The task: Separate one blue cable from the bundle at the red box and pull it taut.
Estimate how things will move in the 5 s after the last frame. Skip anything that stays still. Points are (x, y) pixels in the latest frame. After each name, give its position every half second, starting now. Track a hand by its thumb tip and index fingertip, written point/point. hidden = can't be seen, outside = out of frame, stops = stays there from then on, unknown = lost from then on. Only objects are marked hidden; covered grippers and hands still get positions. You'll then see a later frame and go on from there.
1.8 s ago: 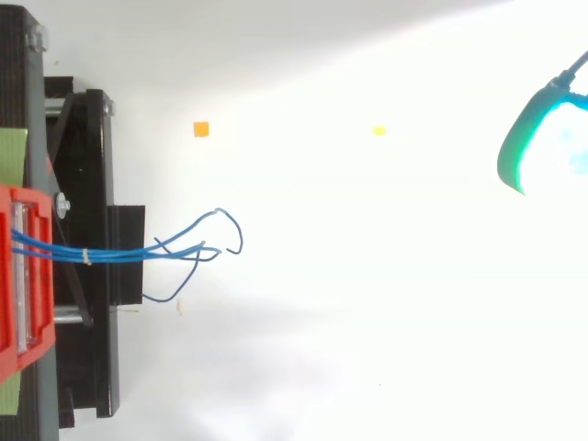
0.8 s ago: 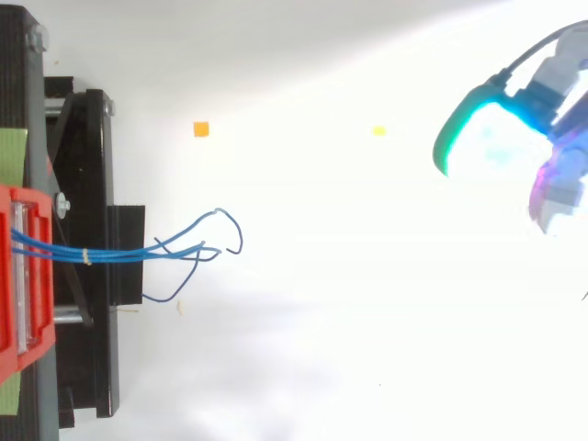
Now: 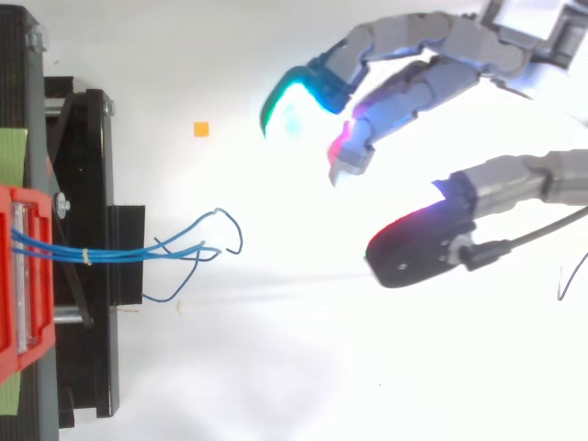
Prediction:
blue cable: (147, 248) (147, 248) (147, 248) (147, 248) (147, 248) (147, 249) (148, 254) (149, 259) (150, 262) (149, 258) (152, 250)
robot hand with glowing fingertips: (369, 257)/(286, 146) (273, 261)/(210, 143) (234, 279)/(167, 177) (195, 296)/(123, 210) (164, 311)/(89, 241) (167, 315)/(95, 260) (172, 321)/(99, 273) (176, 326)/(104, 287) (180, 327)/(107, 294) (178, 312)/(106, 281) (171, 309)/(108, 281)

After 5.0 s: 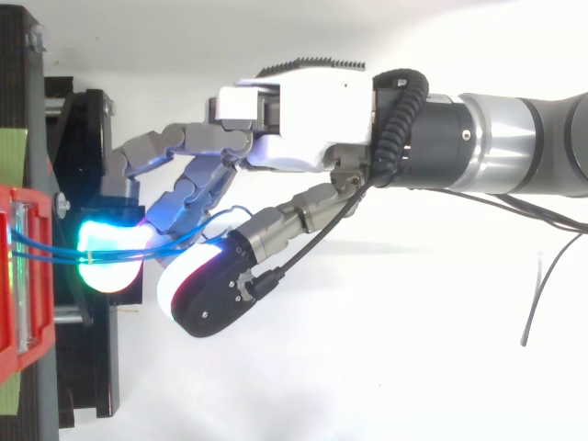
blue cable: (152, 250) (162, 255) (169, 260) (164, 262) (167, 260) (170, 259) (171, 258) (172, 258) stops
blue cable: (145, 255) (154, 260) (160, 265) (159, 268) (161, 266) (163, 264) stops
blue cable: (138, 260) (147, 265) (154, 269) (153, 273) (155, 271) (157, 269) stops
small beige rubber band: (89, 256) (91, 260) (93, 264) (101, 268) (110, 266) (119, 264) (123, 264) (125, 264) (128, 263) (134, 260) (136, 261)
robot hand with glowing fingertips: (171, 309)/(108, 281) (162, 310)/(113, 288) (154, 309)/(117, 294) (151, 303)/(124, 297) (154, 303)/(132, 296) (158, 303)/(140, 294) (162, 305)/(144, 292) (167, 307)/(146, 291) (171, 311)/(148, 289) (178, 324)/(151, 288) (181, 314)/(154, 287)

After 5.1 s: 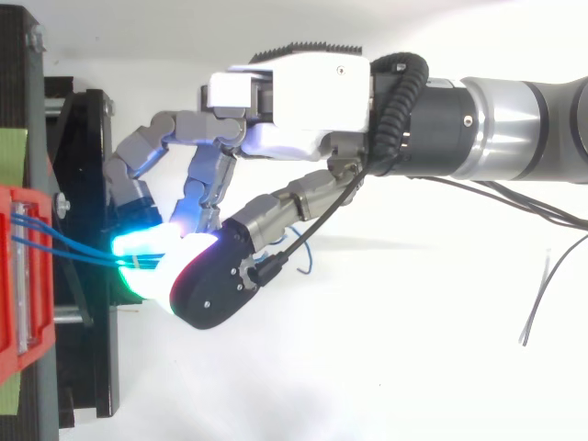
small beige rubber band: (136, 262) (141, 260) (142, 257) (142, 256) (148, 253) (152, 254) (155, 258) (158, 260) (162, 259) stops
robot hand with glowing fingertips: (174, 301)/(154, 288) (174, 314)/(157, 286) (191, 330)/(160, 283) (171, 295)/(160, 282) (174, 303)/(165, 279) (179, 309)/(168, 279) (181, 306)/(171, 283) (175, 307)/(173, 284) (183, 315)/(175, 282) (210, 343)/(175, 279) (199, 329)/(176, 280)

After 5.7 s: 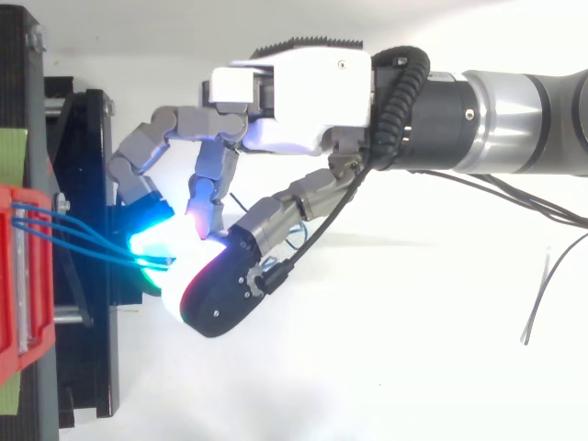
blue cable: (174, 256) (174, 258) (174, 259) (175, 259) (175, 260) (175, 248) (174, 238) (173, 233) (172, 227) stops
blue cable: (169, 266) (168, 266) (167, 266) (168, 266) (168, 266) (167, 258) (167, 258) (167, 254) (166, 249) (161, 249) (149, 256)
blue cable: (162, 268) (160, 268) (160, 269) (161, 271) (163, 273) (162, 263) (163, 263) (161, 259) (160, 256) (153, 254) (139, 254)
robot hand with glowing fingertips: (182, 310)/(176, 280) (193, 325)/(177, 280) (199, 332)/(176, 280) (202, 333)/(173, 280) (205, 334)/(171, 281) (183, 303)/(170, 278) (196, 322)/(171, 277) (190, 309)/(170, 270) (184, 295)/(169, 263) (182, 283)/(168, 255) (188, 274)/(167, 247)

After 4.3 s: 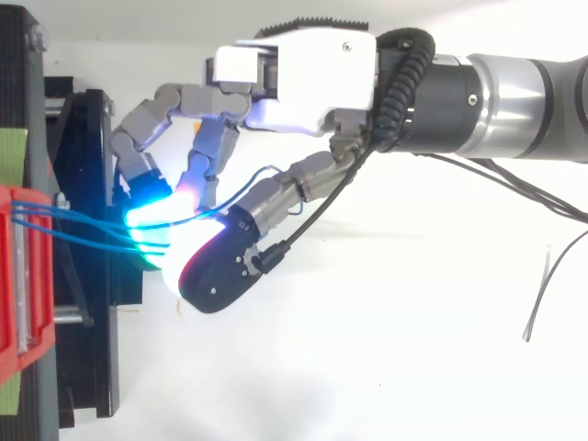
blue cable: (171, 224) (171, 224) (171, 224) (172, 223) (174, 229) (188, 230) (191, 222) (213, 198) (219, 187) (217, 184) (216, 182)
blue cable: (165, 246) (154, 253) (146, 257) (145, 257) (145, 256) (144, 249) stops
blue cable: (159, 254) (145, 254) (134, 252) (132, 251) (132, 255) (126, 256) (127, 250) (123, 267) stops
robot hand with glowing fingertips: (180, 287)/(169, 258) (186, 277)/(167, 250) (173, 256)/(166, 245) (161, 257)/(169, 242) (169, 266)/(180, 248) (225, 269)/(237, 250) (248, 258)/(258, 247) (301, 234)/(300, 226) (319, 224)/(313, 217) stops

